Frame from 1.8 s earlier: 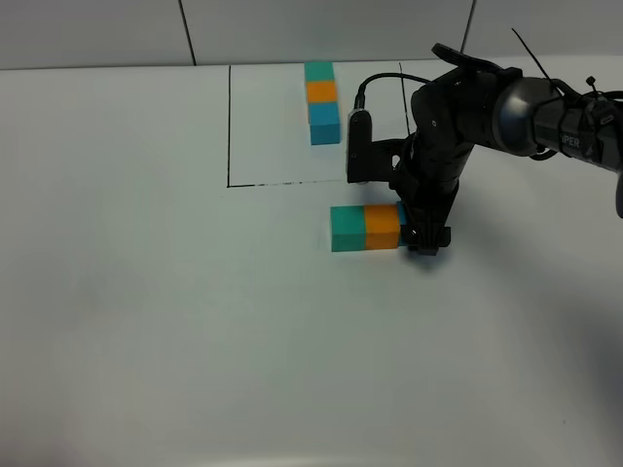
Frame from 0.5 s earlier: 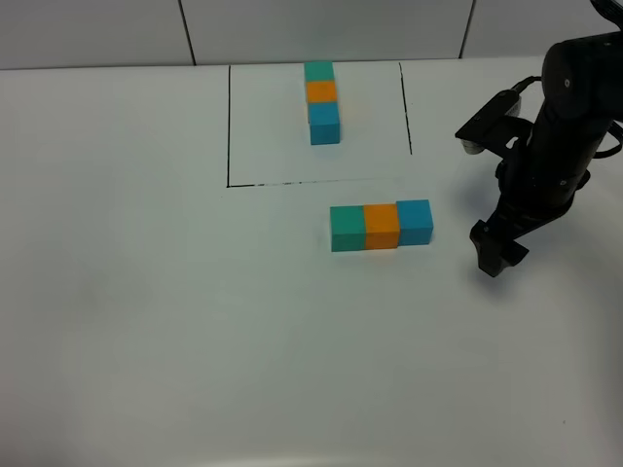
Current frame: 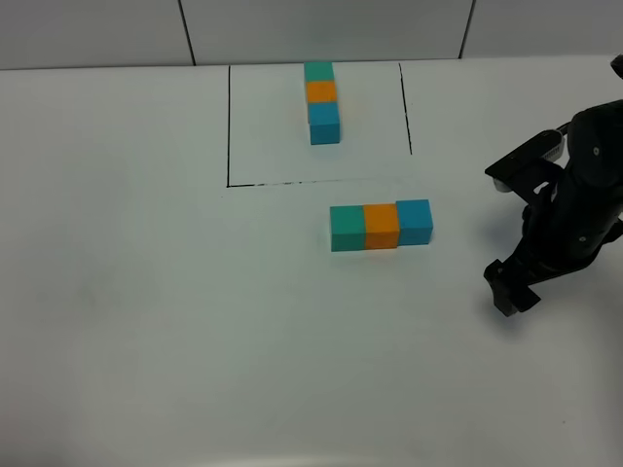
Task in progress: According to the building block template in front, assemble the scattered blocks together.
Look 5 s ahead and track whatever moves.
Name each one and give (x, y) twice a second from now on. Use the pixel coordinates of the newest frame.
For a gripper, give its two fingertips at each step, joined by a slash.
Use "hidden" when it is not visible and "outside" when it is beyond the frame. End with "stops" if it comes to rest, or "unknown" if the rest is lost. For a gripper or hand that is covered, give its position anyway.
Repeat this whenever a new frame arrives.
green block: (348, 229) (348, 229) (348, 229) (348, 229) (348, 229) (346, 223) (340, 208) hidden hidden hidden hidden
orange block: (382, 227) (382, 227) (382, 227) (382, 227) (382, 227) hidden (361, 225) (352, 237) (346, 246) stops
blue block: (415, 223) (415, 223) (415, 223) (415, 223) (415, 223) (408, 228) (389, 243) (362, 263) (352, 275) stops
black gripper: (507, 312)/(523, 259) (508, 289)/(523, 237) (469, 264)/(476, 214) (414, 249)/(414, 201) (390, 255)/(393, 207) (373, 253)/(382, 211) (351, 238)/(379, 212) (332, 240)/(373, 229) (327, 250)/(368, 246) (325, 253)/(378, 249) (319, 240)/(392, 231)

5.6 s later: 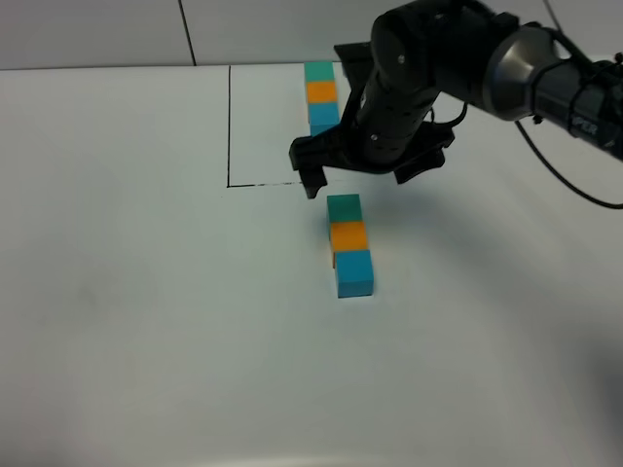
black gripper: (311, 197)/(400, 183) (387, 112)/(482, 98) (532, 106)/(585, 96) outside outside outside outside outside outside outside outside

